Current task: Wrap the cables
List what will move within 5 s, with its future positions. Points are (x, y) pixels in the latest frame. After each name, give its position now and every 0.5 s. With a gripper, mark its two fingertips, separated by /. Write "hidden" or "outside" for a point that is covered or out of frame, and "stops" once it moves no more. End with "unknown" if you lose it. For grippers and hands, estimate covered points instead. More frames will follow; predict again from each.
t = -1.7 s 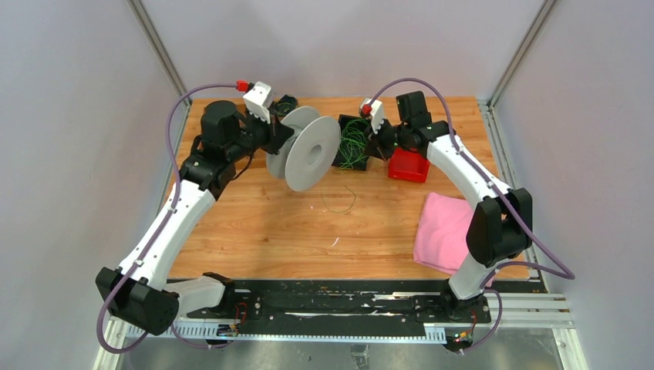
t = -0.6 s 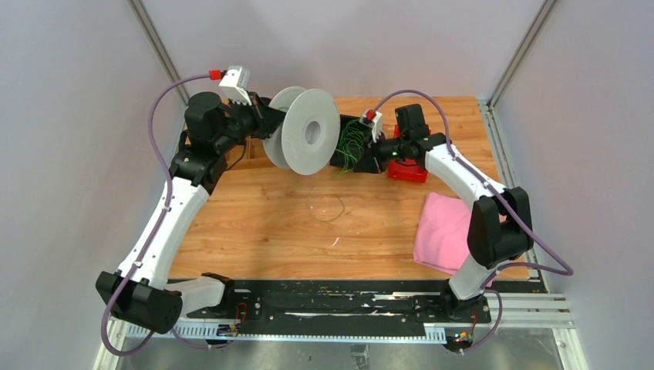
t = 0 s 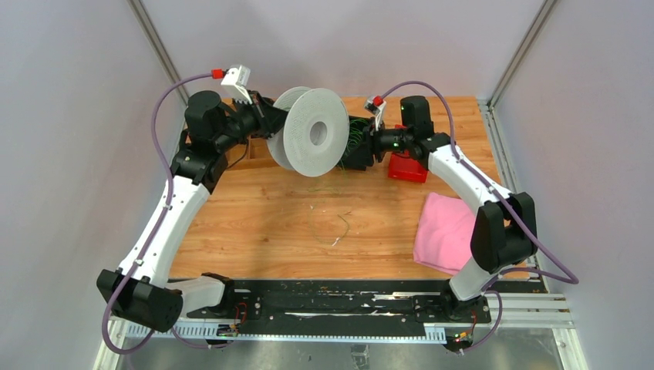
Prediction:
grey cable spool: (308, 131) (309, 128) (311, 126) (308, 124) (284, 116) (271, 114) (271, 118) (275, 124) (280, 129) (285, 135) (291, 139)
thin green cable: (335, 205) (337, 203) (339, 200) (339, 200) (335, 206) (328, 213) (318, 214) (321, 212) (334, 212) (345, 211) (346, 207)
robot's left gripper: (291, 113)/(291, 113) (292, 110)/(292, 110) (292, 109)/(292, 109) (291, 109)/(291, 109) (261, 98)/(261, 98) (252, 101)/(252, 101) (252, 99)/(252, 99) (260, 112)/(260, 112) (265, 110)/(265, 110) (277, 119)/(277, 119) (282, 120)/(282, 120)
robot's right gripper: (346, 159)/(350, 153) (336, 163)/(340, 156) (331, 160)/(337, 154) (326, 160)/(327, 159) (320, 176)/(320, 175) (301, 196)/(301, 195) (288, 186)/(288, 186) (291, 167)/(292, 166) (301, 138)/(302, 138) (306, 116)/(306, 116) (310, 108)/(310, 108)

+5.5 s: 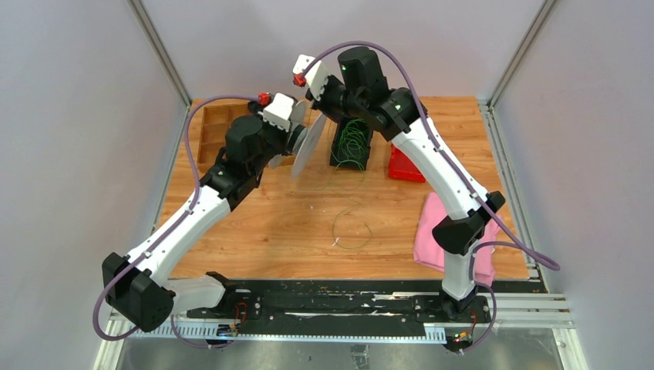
grey cable spool: (297, 140) (302, 145) (303, 147) (303, 149) (301, 151) (299, 152) (296, 152) (294, 146) (289, 137) (284, 135) (279, 132)
thin green cable: (346, 204) (348, 194) (350, 194) (353, 193) (354, 194) (353, 196) (353, 198) (351, 201) (341, 203) (338, 204) (334, 209)
robot's left gripper: (290, 124)/(290, 124) (295, 130)/(295, 130) (296, 132)/(296, 132) (295, 135)/(295, 135) (294, 136)/(294, 136) (289, 138)/(289, 138) (285, 136)/(285, 136) (282, 130)/(282, 130) (274, 122)/(274, 122) (267, 122)/(267, 122) (263, 119)/(263, 119)
robot's right gripper: (316, 103)/(316, 102) (328, 94)/(328, 93) (336, 104)/(336, 103) (343, 110)/(343, 109) (337, 124)/(337, 124) (332, 149)/(333, 148) (332, 162)/(332, 162) (336, 174)/(336, 173) (337, 179)/(337, 179) (334, 182)/(334, 182) (321, 196)/(322, 196)

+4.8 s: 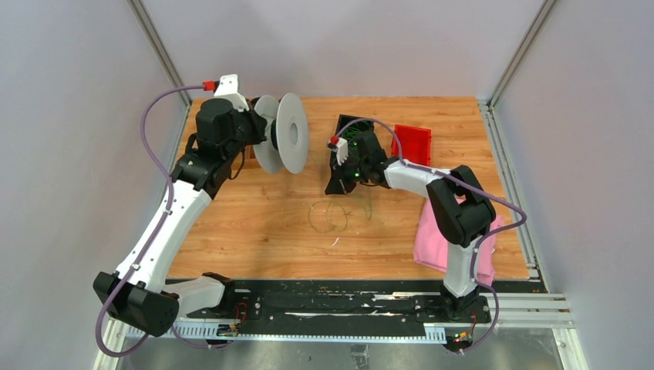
grey cable spool: (281, 133) (277, 130) (277, 127) (279, 127) (281, 129) (284, 130) (286, 134) (288, 140) (292, 146) (298, 151) (304, 154)
thin green cable: (336, 206) (328, 215) (319, 228) (312, 239) (311, 236) (311, 233) (313, 225) (327, 205) (340, 190) (343, 188) (344, 187)
robot's left gripper: (264, 119)/(264, 119) (263, 118)/(263, 118) (262, 115)/(262, 115) (261, 116)/(261, 116) (263, 119)/(263, 119) (266, 120)/(266, 120) (271, 121)/(271, 121) (274, 127)/(274, 127) (278, 130)/(278, 130) (289, 136)/(289, 136) (296, 138)/(296, 138)
robot's right gripper: (326, 192)/(326, 192) (315, 203)/(315, 202) (301, 208)/(301, 208) (289, 203)/(289, 203) (283, 189)/(283, 189) (287, 172)/(287, 171) (295, 156)/(295, 156) (303, 134)/(303, 134) (310, 119)/(310, 118) (310, 111)/(311, 110) (320, 105)/(320, 104)

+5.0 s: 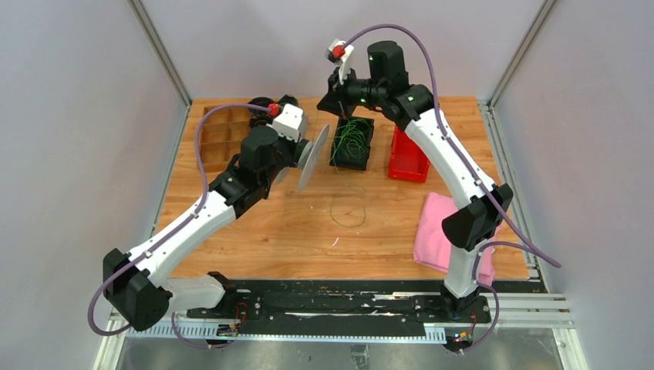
grey cable spool: (304, 153) (307, 156) (307, 159) (306, 159) (304, 154) (302, 146) (305, 144) (308, 142) (303, 140) (293, 136) (286, 133)
thin green cable: (344, 187) (345, 186) (347, 189) (349, 194) (351, 196) (353, 195) (353, 195) (354, 195) (351, 196) (342, 199) (330, 199)
robot's left gripper: (295, 138)/(295, 138) (300, 140)/(300, 140) (299, 142)/(299, 142) (298, 144)/(298, 144) (294, 137)/(294, 137) (291, 130)/(291, 130) (295, 127)/(295, 127) (297, 125)/(297, 125) (288, 122)/(288, 122) (274, 120)/(274, 120) (273, 120)/(273, 120)
robot's right gripper: (319, 105)/(319, 105) (326, 108)/(326, 108) (335, 124)/(335, 123) (343, 132)/(345, 130) (348, 144)/(353, 137) (344, 160)/(352, 156) (335, 154)/(342, 150) (331, 161)/(334, 159) (329, 163)/(330, 163) (318, 187)/(318, 187) (304, 198)/(305, 198)

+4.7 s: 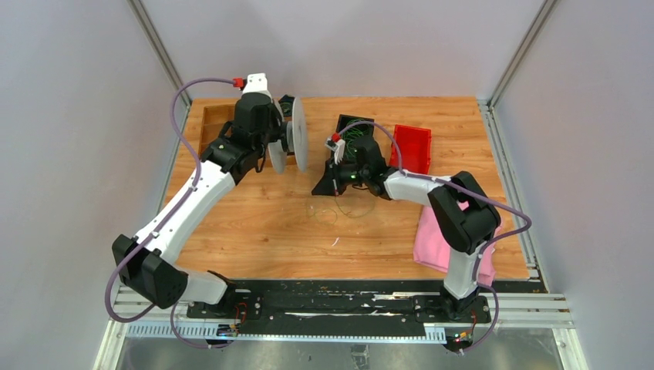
grey cable spool: (288, 134) (284, 131) (282, 130) (282, 131) (284, 133) (287, 138) (291, 143) (293, 147) (295, 151) stops
thin green cable: (337, 200) (323, 198) (302, 199) (286, 195) (298, 175) (306, 158) (314, 142) (317, 140) (319, 145) (318, 155) (314, 163)
robot's left gripper: (273, 121)/(273, 121) (269, 119)/(269, 119) (266, 114)/(266, 114) (267, 118)/(267, 118) (268, 119)/(268, 119) (277, 125)/(277, 125) (278, 128)/(278, 128) (282, 133)/(282, 133) (285, 136)/(285, 136) stops
robot's right gripper: (312, 193)/(312, 193) (300, 203)/(300, 202) (292, 197)/(292, 196) (287, 178)/(288, 177) (294, 153)/(295, 152) (302, 131)/(302, 130) (314, 114)/(315, 113) (315, 108)/(316, 107) (317, 105)/(317, 104) (317, 111)/(317, 111) (324, 121)/(325, 120)

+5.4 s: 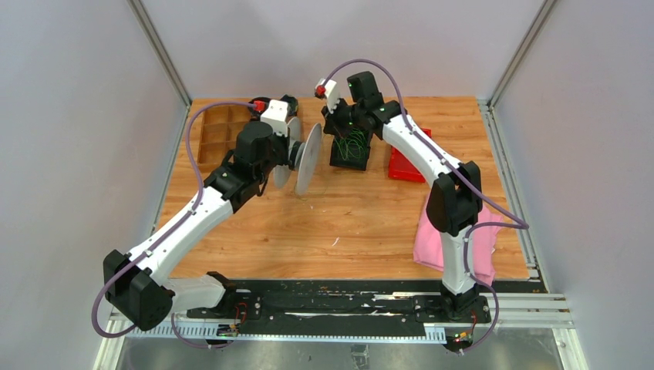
grey cable spool: (297, 155) (296, 156) (290, 147) (285, 142) (283, 135) (282, 134) (284, 135) stops
thin green cable: (311, 170) (305, 182) (298, 180) (292, 181) (292, 182) (298, 182) (311, 181) stops
robot's left gripper: (288, 140)/(288, 140) (286, 141)/(286, 141) (278, 132)/(278, 132) (273, 127)/(273, 127) (267, 119)/(267, 119) (268, 120)/(268, 120) (270, 121)/(270, 121) stops
robot's right gripper: (326, 130)/(326, 130) (328, 141)/(329, 140) (336, 156)/(338, 153) (347, 168)/(347, 168) (361, 193)/(361, 192) (354, 181)/(358, 176) (340, 164)/(345, 159) (325, 157)/(330, 152) (315, 166)/(320, 162) (311, 173)/(316, 169) (308, 168)/(311, 165)

